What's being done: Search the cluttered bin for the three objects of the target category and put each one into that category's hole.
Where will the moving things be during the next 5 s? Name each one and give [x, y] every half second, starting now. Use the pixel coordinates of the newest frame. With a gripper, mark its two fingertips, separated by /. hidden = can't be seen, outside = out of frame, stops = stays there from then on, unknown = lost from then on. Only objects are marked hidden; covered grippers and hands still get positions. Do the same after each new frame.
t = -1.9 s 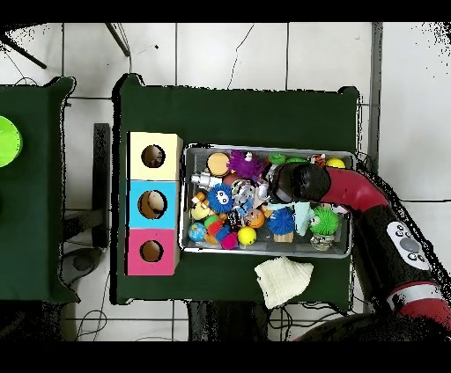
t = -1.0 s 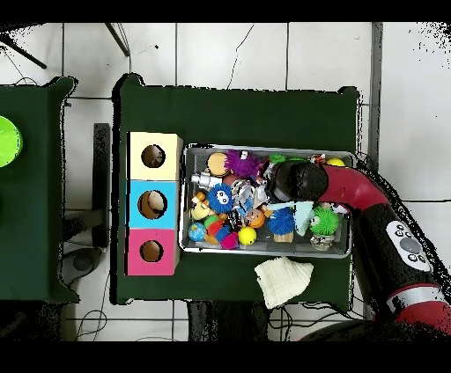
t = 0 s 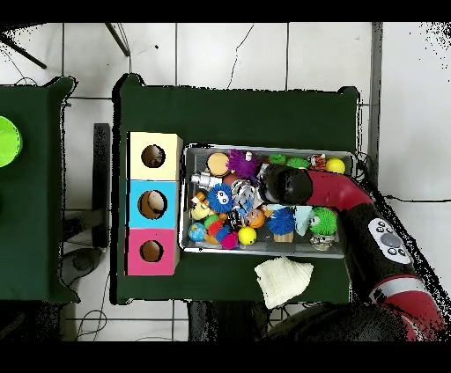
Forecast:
gripper: [265, 170]/[269, 173] [266, 170]/[266, 170] [268, 171]/[268, 171] [282, 166]/[282, 166] [291, 163]/[291, 163] [282, 174]/[282, 174] [279, 181]/[279, 181] [280, 181]/[280, 181] [284, 180]/[284, 180] stops

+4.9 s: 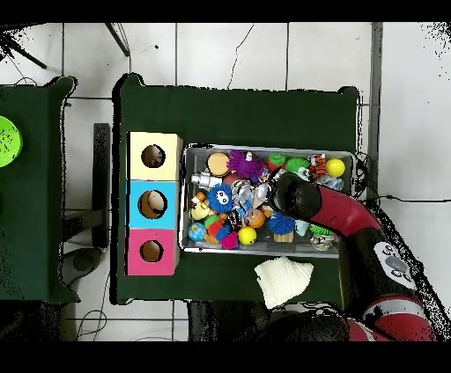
purple spiky ball: [246, 164] [246, 164] [246, 164] [245, 164] [243, 163] [243, 163] [243, 163] [245, 164] [251, 163] [252, 163] [263, 162]
gripper: [285, 177]/[285, 177] [282, 178]/[282, 178] [273, 172]/[283, 180] [270, 168]/[280, 177] [268, 166]/[277, 175] [265, 167]/[275, 176] [264, 173]/[273, 182] [262, 181]/[271, 190] [266, 176]/[274, 186] [265, 177]/[272, 188] [269, 183]/[269, 183]

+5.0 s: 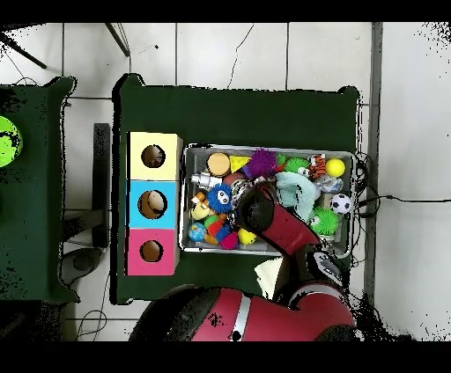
gripper: [269, 183]/[269, 183] [269, 183]/[269, 184] [267, 188]/[267, 189] [262, 200]/[262, 200] [268, 199]/[268, 200] [270, 201]/[270, 201] [258, 206]/[258, 206] [249, 208]/[250, 208] [247, 199]/[247, 199] [230, 193]/[230, 193] [212, 195]/[212, 195]

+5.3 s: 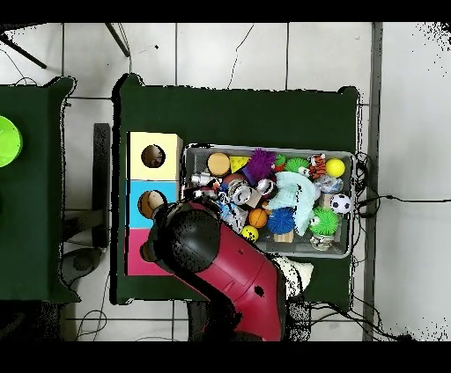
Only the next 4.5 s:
gripper: [211, 202]/[211, 202] [215, 205]/[215, 206] [214, 198]/[214, 199] [208, 198]/[208, 198] [207, 197]/[207, 198] [206, 196]/[206, 197] [189, 185]/[189, 185] [180, 175]/[180, 175] [181, 179]/[181, 180] [174, 169]/[174, 169]

